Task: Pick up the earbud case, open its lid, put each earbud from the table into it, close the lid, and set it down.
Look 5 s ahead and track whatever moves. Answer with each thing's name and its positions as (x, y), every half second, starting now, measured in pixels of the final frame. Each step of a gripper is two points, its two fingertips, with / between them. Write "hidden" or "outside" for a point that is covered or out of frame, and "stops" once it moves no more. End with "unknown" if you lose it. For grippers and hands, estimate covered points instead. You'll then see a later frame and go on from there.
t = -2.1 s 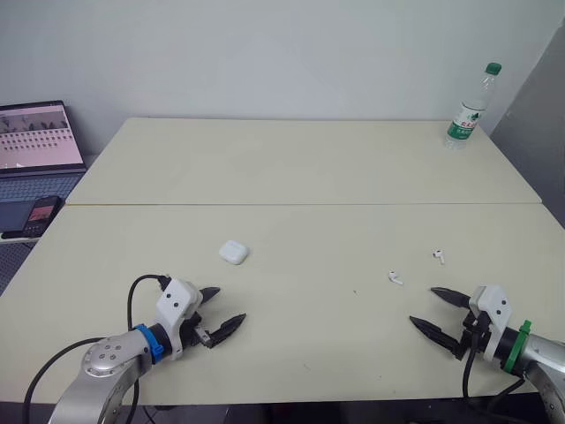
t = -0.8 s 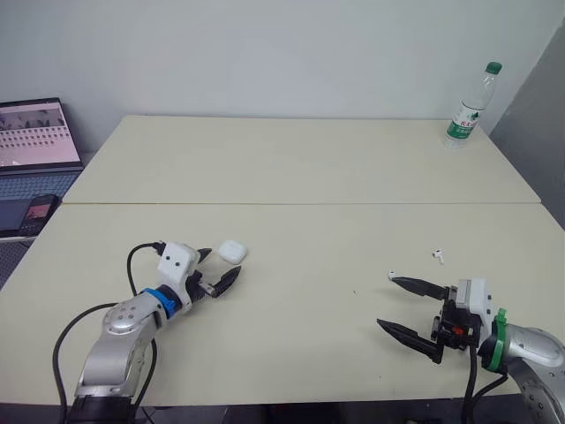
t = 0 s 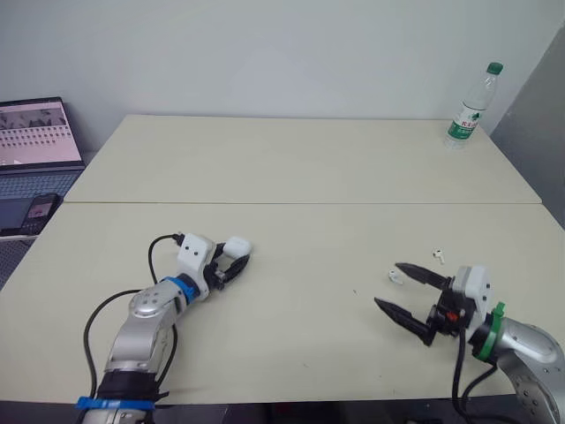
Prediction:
white earbud case: (237, 248) (301, 198) (337, 196) (340, 211) (344, 237) (348, 262) (334, 260) (333, 257) (331, 254) (329, 251) (313, 250)
left gripper: (227, 243)/(249, 255) (290, 190)/(311, 211) (328, 184)/(347, 211) (329, 198)/(344, 226) (328, 221)/(337, 251) (328, 245)/(331, 276) (328, 247)/(336, 275) (328, 248)/(335, 270) (327, 249)/(333, 267) (324, 249)/(330, 266) (310, 251)/(316, 264)
right gripper: (395, 264)/(373, 298) (368, 200)/(359, 213) (336, 188)/(342, 193) (335, 206)/(339, 214) (345, 229)/(344, 242) (355, 252)/(349, 269) (341, 251)/(335, 270) (341, 241)/(337, 271) (343, 228)/(337, 262) (347, 212)/(335, 238) (386, 238)/(370, 264)

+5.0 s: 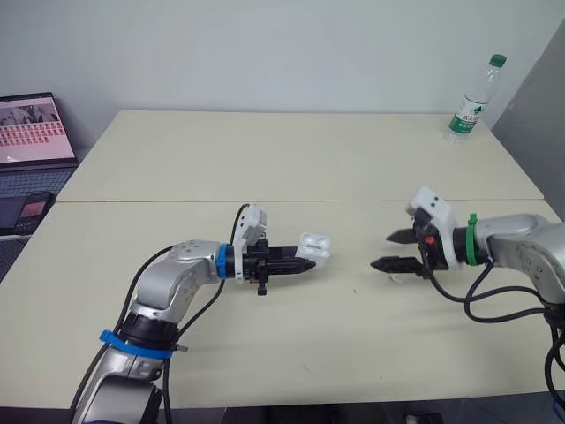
white earbud case: (313, 250) (298, 251) (299, 249) (308, 223) (319, 192) (328, 176) (331, 175) (326, 178) (314, 182) (306, 186) (297, 191)
white earbud: (395, 278) (395, 278) hidden hidden (347, 172) (334, 165) (331, 165) (330, 168) hidden hidden (454, 316)
left gripper: (310, 251)/(316, 264) (295, 253)/(302, 264) (296, 251)/(303, 263) (303, 226)/(314, 235) (313, 196)/(328, 203) (323, 181)/(337, 188) (326, 180)/(340, 188) (321, 183)/(335, 190) (309, 186)/(324, 192) (301, 190)/(316, 196) (292, 194)/(307, 200)
right gripper: (386, 238)/(370, 264) (395, 269)/(382, 294) (392, 272)/(386, 282) (372, 220)/(366, 225) (349, 169)/(341, 173) (335, 162)/(327, 164) (334, 162)/(324, 164) (348, 170)/(339, 173) (382, 195)/(375, 204) (413, 239)/(407, 257) (443, 282)/(440, 311)

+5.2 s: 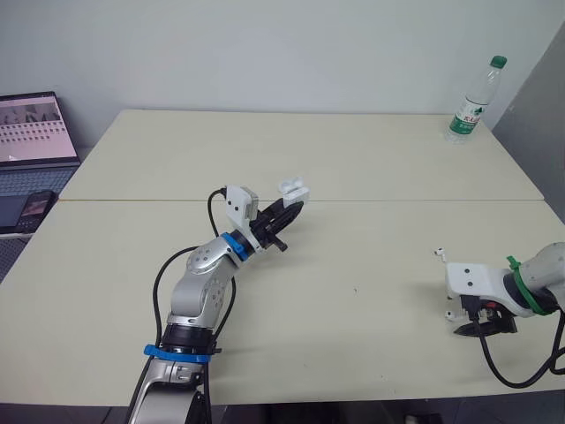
white earbud case: (294, 193) (295, 193) (297, 194) (298, 194) (318, 199) (333, 197) (335, 193) (336, 191) (335, 194) (324, 200) (319, 204)
white earbud: (454, 316) hidden hidden hidden (374, 221) (340, 169) (332, 182) (336, 187) (335, 193) (325, 199) (320, 203)
white earbud: (439, 256) (439, 256) (439, 256) (439, 256) hidden hidden hidden hidden hidden hidden (429, 241)
left gripper: (289, 196)/(304, 201) (290, 197)/(305, 202) (292, 198)/(307, 203) (293, 199)/(308, 204) (313, 203)/(328, 208) (328, 201)/(342, 207) (329, 196)/(344, 203) (332, 194)/(347, 201) (330, 196)/(346, 203) (318, 202)/(333, 209) (312, 207)/(327, 214)
right gripper: (456, 299)/(453, 332) (450, 301)/(448, 325) (444, 302)/(443, 319) (438, 304)/(438, 312) (373, 215)/(369, 225) (343, 163)/(334, 170) (335, 177)/(326, 181) (341, 184)/(331, 187) (368, 164)/(340, 178) (409, 224)/(397, 234) (427, 246)/(423, 253)

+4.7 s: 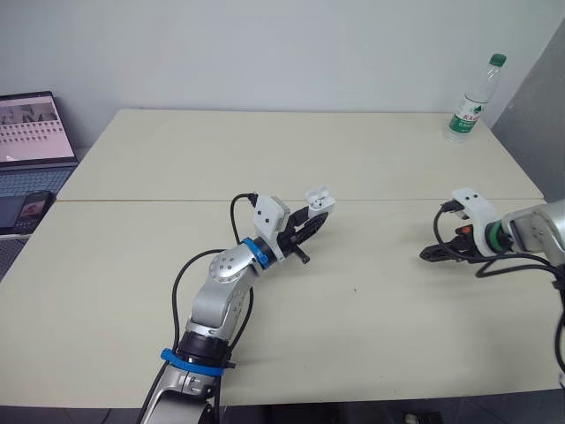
white earbud case: (320, 202) (318, 205) (319, 208) (317, 209) (317, 213) (321, 212) (321, 213) (320, 213) (316, 213) stops
white earbud: (321, 201) (320, 204) (320, 208) (319, 208) (319, 212) (322, 211) (323, 212) (322, 212) (318, 212) stops
white earbud: hidden (429, 241) hidden hidden (445, 266) (444, 272) (445, 273) (446, 273) (447, 273) (456, 277) (459, 277)
left gripper: (313, 205)/(328, 212) (312, 208)/(327, 215) (313, 211)/(328, 218) (312, 212)/(327, 219) (312, 217)/(327, 224) (314, 215)/(329, 222) (315, 216)/(330, 223) (314, 216)/(329, 223) (310, 216)/(325, 223) stops
right gripper: (426, 248)/(419, 256) (428, 244)/(425, 251) (418, 240)/(414, 246) (424, 243)/(420, 250) (436, 258)/(432, 264) (446, 266)/(441, 275) (447, 256)/(443, 265) (438, 236)/(435, 259) (426, 237)/(431, 259) (434, 245)/(443, 267) (440, 247)/(449, 268)

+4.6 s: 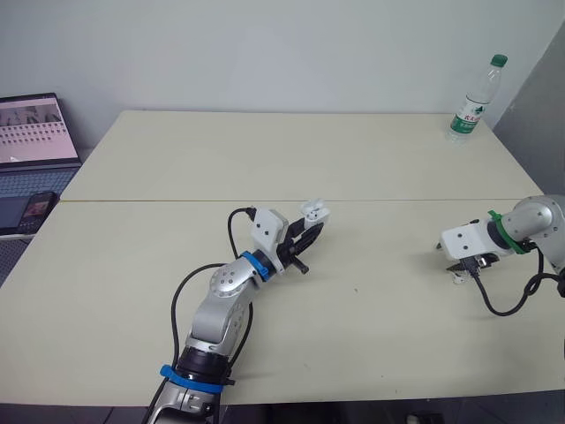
white earbud: (458, 278) (460, 277) (461, 276) (461, 276) (462, 278) (467, 280) (472, 283) (477, 284) (477, 286) (478, 293) (478, 293)
right gripper: (436, 247)/(446, 269) (441, 246)/(450, 268) (446, 245)/(454, 267) (446, 248)/(454, 269) (441, 255)/(452, 277) (453, 255)/(462, 277) (465, 256)/(473, 278) (474, 258)/(481, 279) (474, 263)/(480, 286) (481, 271)/(487, 294) (480, 268)/(485, 292)

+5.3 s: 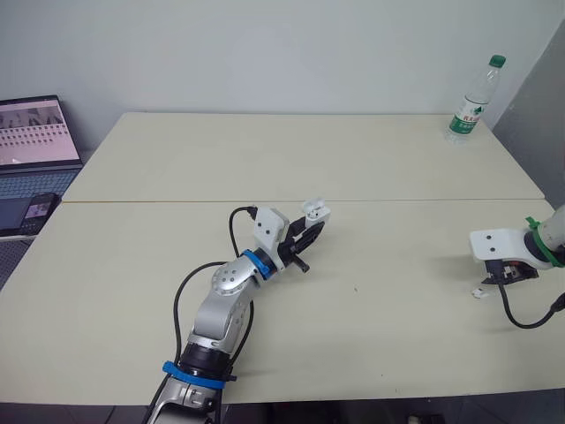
white earbud case: (316, 212) (316, 212) (316, 212) (317, 213) (317, 214) (318, 215) (318, 215) (317, 216) (317, 216) (326, 212) (337, 208)
white earbud: (318, 211) (318, 211) (318, 211) (318, 212) (319, 213) (320, 214) (319, 214) (319, 214) (319, 215) (328, 211) (338, 207)
white earbud: (478, 293) (478, 293) (478, 301) (479, 304) hidden hidden hidden hidden hidden hidden (378, 200)
left gripper: (310, 215)/(325, 222) (310, 215)/(325, 222) (310, 215)/(325, 222) (310, 215)/(325, 222) (311, 217)/(326, 224) (312, 218)/(326, 225) (312, 218)/(326, 225) (312, 219)/(326, 226) (312, 219)/(326, 226) (321, 214)/(335, 223) (331, 209)/(345, 219)
right gripper: (477, 260)/(481, 283) (474, 263)/(478, 287) (473, 274)/(479, 298) (478, 282)/(479, 304) (481, 290)/(476, 308) (480, 294)/(472, 309) (477, 294)/(469, 306) (473, 292)/(467, 301) (469, 289)/(465, 296) (423, 239)/(416, 246) (379, 194)/(370, 202)

